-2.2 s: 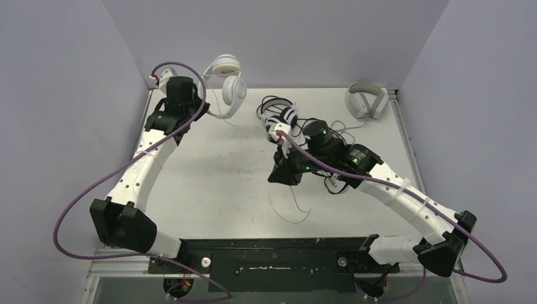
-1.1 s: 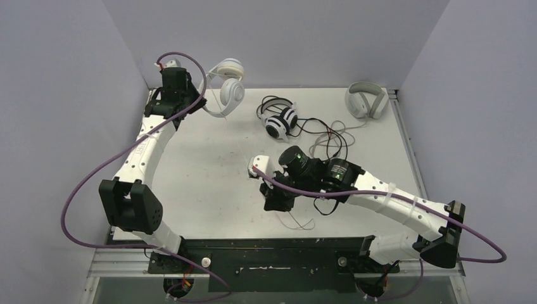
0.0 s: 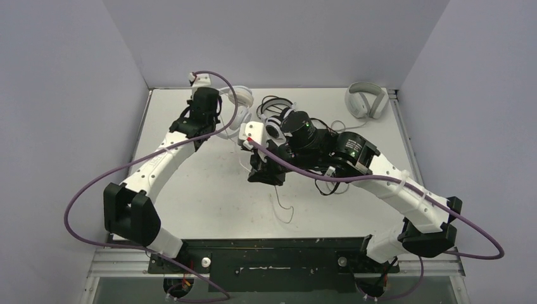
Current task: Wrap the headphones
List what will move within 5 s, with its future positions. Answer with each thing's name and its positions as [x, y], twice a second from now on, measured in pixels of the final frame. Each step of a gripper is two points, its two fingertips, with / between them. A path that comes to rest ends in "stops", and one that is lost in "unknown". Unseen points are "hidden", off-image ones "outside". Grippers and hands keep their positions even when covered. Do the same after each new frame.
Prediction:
white headphones with cream pads: [232, 112] [241, 137] [252, 160] [257, 167] [264, 160] [263, 144] [258, 117] [246, 93] [239, 104] [241, 127] [248, 150]
robot's left gripper: [205, 114]/[207, 114] [214, 130]/[217, 131] [230, 144]/[232, 146] [239, 148]/[241, 150] [245, 145]/[246, 146] [239, 126]/[241, 128] [233, 108]/[235, 109] [215, 90]/[217, 90] [206, 95]/[209, 96] [216, 114]/[219, 115] [232, 137]/[234, 138]
robot's right gripper: [248, 179]/[248, 177] [259, 130]/[260, 128] [266, 117]/[267, 116] [293, 131]/[295, 129] [293, 138]/[296, 136] [284, 138]/[289, 134] [268, 141]/[272, 136] [239, 169]/[240, 167] [228, 190]/[229, 189] [236, 169]/[237, 167] [258, 161]/[259, 160]

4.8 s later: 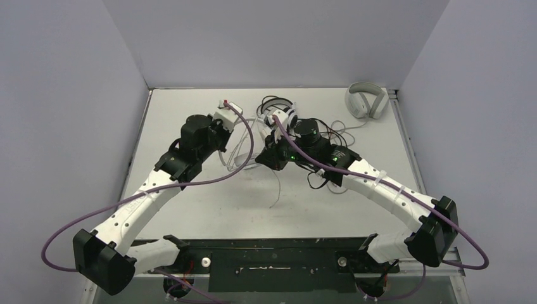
white headphones with cream pads: [245, 144] [253, 157] [259, 169] [262, 169] [267, 163] [270, 151] [271, 146] [272, 142] [274, 140] [273, 135] [271, 136]
robot's left gripper: [228, 128]/[230, 129] [238, 143]/[240, 144] [242, 154]/[243, 155] [243, 153]/[245, 155] [246, 146]/[248, 147] [245, 137]/[247, 138] [242, 128]/[245, 129] [246, 130]/[248, 131] [248, 129]/[250, 129] [248, 127]/[250, 128] [245, 134]/[247, 133]
robot's right gripper: [255, 160]/[256, 158] [266, 160]/[267, 158] [278, 151]/[280, 149] [294, 149]/[298, 146] [294, 153]/[298, 151] [293, 151]/[297, 149] [296, 152]/[311, 140] [294, 138]/[307, 126] [291, 132]/[299, 123] [288, 135]/[290, 134] [279, 151]/[280, 150]

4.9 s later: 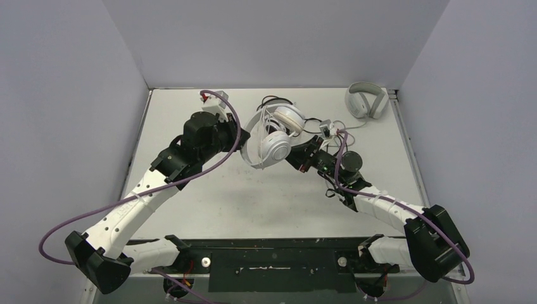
white headphones with cream pads: [272, 135] [269, 143] [262, 153] [255, 166] [250, 179] [253, 189] [256, 185] [259, 173] [262, 169] [262, 165] [249, 171]
robot's left gripper: [246, 133]/[248, 133] [241, 139]/[244, 139] [234, 147]/[236, 147] [227, 154]/[229, 154] [222, 176]/[225, 176] [230, 184]/[232, 185] [231, 172]/[234, 172] [236, 162]/[238, 163] [238, 159]/[240, 159] [239, 156]/[241, 156] [224, 175]/[226, 174]
robot's right gripper: [279, 151]/[280, 150] [278, 158]/[279, 157] [282, 170]/[289, 164] [287, 176]/[299, 168] [286, 156]/[300, 148] [278, 144]/[288, 141] [281, 162]/[288, 157] [281, 165]/[288, 155] [280, 160]/[285, 150] [277, 159]/[278, 157] [258, 181]/[259, 180]

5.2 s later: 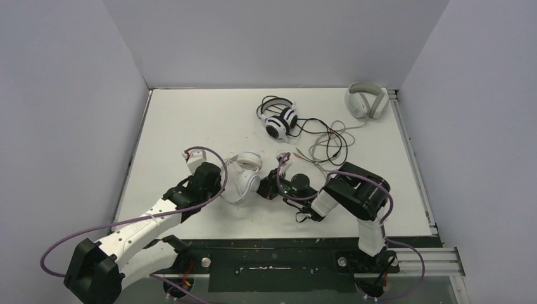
white headphones with cream pads: [241, 177] [225, 174] [214, 160] [201, 154] [195, 151] [196, 151] [196, 152] [191, 151] [187, 150] stops
black and white headphones: [279, 118] [279, 118] [279, 118] [279, 118] [279, 118] [279, 118] [279, 118] [279, 118] [278, 119] [274, 126] [271, 148]
robot's left gripper: [216, 183]/[218, 183] [204, 186]/[206, 185] [196, 176]/[198, 174] [179, 170]/[187, 160] [177, 166]/[196, 150] [226, 164]/[240, 160] [225, 156]/[226, 156] [213, 152]/[215, 150] [201, 148]/[220, 136] [178, 150]/[200, 138] [187, 144]/[211, 140]
robot's right gripper: [249, 186]/[251, 185] [246, 187]/[249, 187] [258, 189]/[269, 185] [277, 178]/[297, 169] [304, 150]/[329, 150] [324, 142]/[349, 148] [317, 133]/[342, 140] [285, 117]/[309, 120] [281, 107]/[303, 111] [278, 118]/[292, 120] [275, 143]/[284, 140]

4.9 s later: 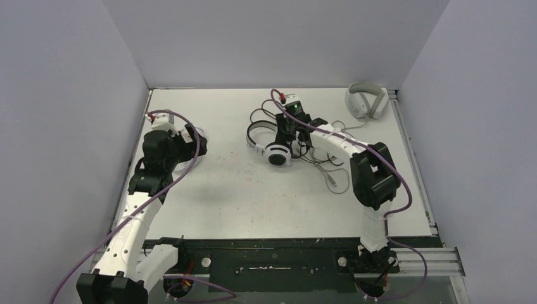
black and white headphones: [271, 144] [269, 167] [266, 186] [264, 187] [263, 187] [263, 187] [264, 188] [266, 188] [266, 188] [262, 185] [249, 160]
robot's left gripper: [181, 146]/[205, 139] [188, 157]/[211, 149] [193, 174]/[213, 163] [213, 174]/[236, 169] [214, 185]/[237, 182] [208, 185]/[232, 178] [213, 181]/[237, 178] [227, 183]/[247, 181] [231, 189]/[245, 188] [231, 187]/[233, 187] [221, 157]/[223, 157]
robot's right gripper: [280, 136]/[289, 134] [271, 174]/[279, 165] [271, 176]/[279, 167] [261, 183]/[273, 166] [264, 172]/[284, 154] [263, 179]/[283, 166] [268, 177]/[278, 171] [273, 177]/[282, 172] [272, 177]/[281, 171] [266, 174]/[287, 160] [301, 140]/[326, 133]

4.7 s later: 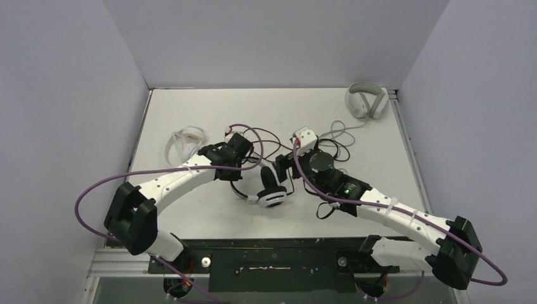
black and white headphones: [260, 183] [243, 148] [240, 121] [215, 92] [186, 75] [189, 85] [193, 94] [228, 104] [249, 122] [255, 141] [264, 149]
robot's left gripper: [230, 177]/[232, 177] [211, 147]/[213, 146] [206, 117]/[208, 117] [204, 82]/[206, 81] [119, 81]/[122, 80] [131, 98]/[134, 97] [144, 100]/[147, 99] [188, 97]/[191, 96] [217, 119]/[219, 119] [226, 136]/[228, 136] [235, 139]/[237, 139]
robot's right gripper: [273, 162]/[296, 149] [304, 144]/[330, 136] [293, 159]/[313, 142] [273, 137]/[291, 123] [319, 118]/[334, 120] [307, 38]/[310, 37] [288, 89]/[296, 87] [285, 141]/[302, 126] [313, 126]/[338, 117] [290, 125]/[315, 112] [257, 149]/[279, 130]

